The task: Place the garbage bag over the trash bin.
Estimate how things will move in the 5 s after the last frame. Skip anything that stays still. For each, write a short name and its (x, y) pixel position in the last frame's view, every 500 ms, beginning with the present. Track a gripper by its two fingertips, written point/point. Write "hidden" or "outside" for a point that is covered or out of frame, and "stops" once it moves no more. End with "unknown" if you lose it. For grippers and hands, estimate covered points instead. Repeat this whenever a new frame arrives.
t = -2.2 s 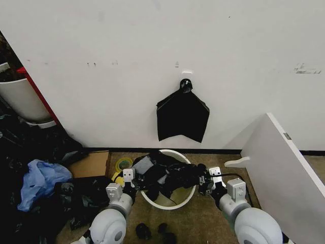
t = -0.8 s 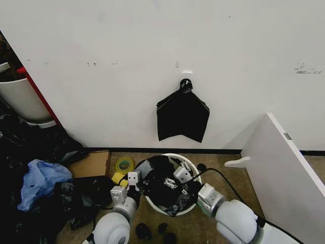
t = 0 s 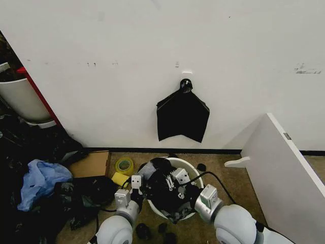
black garbage bag: (168, 189) (172, 185) (173, 181) (172, 178) (170, 175) (166, 172) (163, 170) (166, 172) (166, 173) (165, 174) (163, 176)
pale green trash bin with white rim: (174, 189) (173, 192) (172, 190) (170, 184) (168, 179) (164, 176) (162, 172) (164, 176) stops
robot's left gripper: (151, 175)/(152, 175) (151, 174)/(152, 174) (153, 168)/(154, 168) (146, 160)/(147, 160) (145, 158)/(146, 158) (140, 161)/(141, 161) (140, 158)/(141, 158) (143, 159)/(144, 160) (145, 160)/(146, 161) (143, 162)/(144, 162) (141, 165)/(142, 165)
robot's right gripper: (160, 169)/(160, 169) (171, 153)/(171, 153) (190, 153)/(190, 153) (198, 164)/(198, 164) (201, 170)/(201, 170) (208, 160)/(200, 161) (196, 172)/(177, 174) (184, 177)/(170, 195) (178, 185)/(170, 195) (171, 195)/(171, 195) (169, 203)/(169, 203)

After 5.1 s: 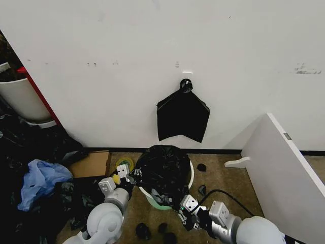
black garbage bag: (163, 176) (164, 178) (163, 174) (157, 166) (157, 167) (158, 168) (159, 169) (163, 166) (164, 167) (161, 164) (159, 162)
pale green trash bin with white rim: (165, 178) (165, 180) (163, 177) (156, 168) (156, 169) (157, 170) (157, 170) (161, 169) (163, 168) (161, 166) (158, 165)
robot's left gripper: (141, 165)/(141, 165) (141, 167)/(142, 167) (139, 166)/(139, 166) (131, 162)/(132, 161) (131, 163)/(132, 162) (132, 163)/(133, 163) (132, 163)/(133, 163) (134, 162)/(135, 161) (138, 160)/(139, 159) (137, 160)/(138, 160) (131, 159)/(132, 159)
robot's right gripper: (170, 205)/(170, 205) (173, 210)/(173, 210) (178, 203)/(176, 207) (178, 193)/(168, 209) (186, 177)/(170, 194) (189, 173)/(180, 180) (185, 176)/(185, 176) (193, 171)/(193, 171) (196, 182)/(196, 182) (192, 183)/(189, 185) (193, 184)/(182, 197)

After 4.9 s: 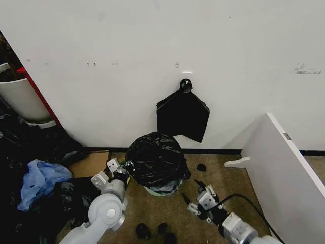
black garbage bag: (157, 162) (164, 166) (165, 166) (166, 168) (164, 167) (163, 167) (159, 164) (171, 166) (178, 171) (186, 175) (193, 178)
pale green trash bin with white rim: (156, 165) (162, 168) (164, 169) (166, 169) (164, 169) (163, 168) (158, 165) (170, 168) (178, 172) (186, 175) (193, 179)
robot's left gripper: (131, 159)/(132, 159) (137, 161)/(138, 160) (138, 161)/(139, 161) (141, 161)/(141, 161) (142, 163)/(142, 163) (139, 161)/(139, 161) (133, 157)/(134, 156) (147, 154)/(148, 154) (156, 156)/(157, 156) (167, 160)/(168, 160) (170, 162)/(171, 162)
robot's right gripper: (195, 183)/(184, 193) (184, 185)/(172, 204) (174, 192)/(169, 200) (169, 201)/(168, 201) (166, 209)/(166, 209) (165, 206)/(161, 214) (171, 194)/(163, 203) (172, 177)/(171, 177) (175, 168)/(175, 168) (177, 169)/(177, 169) (177, 176)/(177, 176)

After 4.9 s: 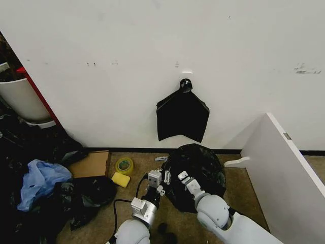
black garbage bag: (193, 177) (194, 182) (194, 182) (193, 179) (188, 179) (176, 173) (176, 171) (178, 173) stops
pale green trash bin with white rim: (192, 178) (194, 182) (194, 182) (192, 179) (187, 179) (174, 174) stops
robot's left gripper: (169, 161)/(170, 161) (170, 162)/(171, 163) (172, 164)/(173, 164) (172, 163)/(173, 164) (164, 161)/(165, 161) (150, 163)/(151, 163) (154, 161)/(155, 161) (150, 164)/(158, 161) (126, 161)/(145, 160) (116, 172)/(142, 176) (116, 169)/(143, 172)
robot's right gripper: (181, 176)/(181, 176) (187, 180)/(187, 180) (186, 182)/(186, 182) (181, 177)/(181, 177) (174, 171)/(170, 173) (197, 152)/(182, 160) (211, 153)/(188, 159) (209, 155)/(187, 161) (229, 153)/(206, 153) (248, 170)/(222, 172) (240, 169)/(214, 171)

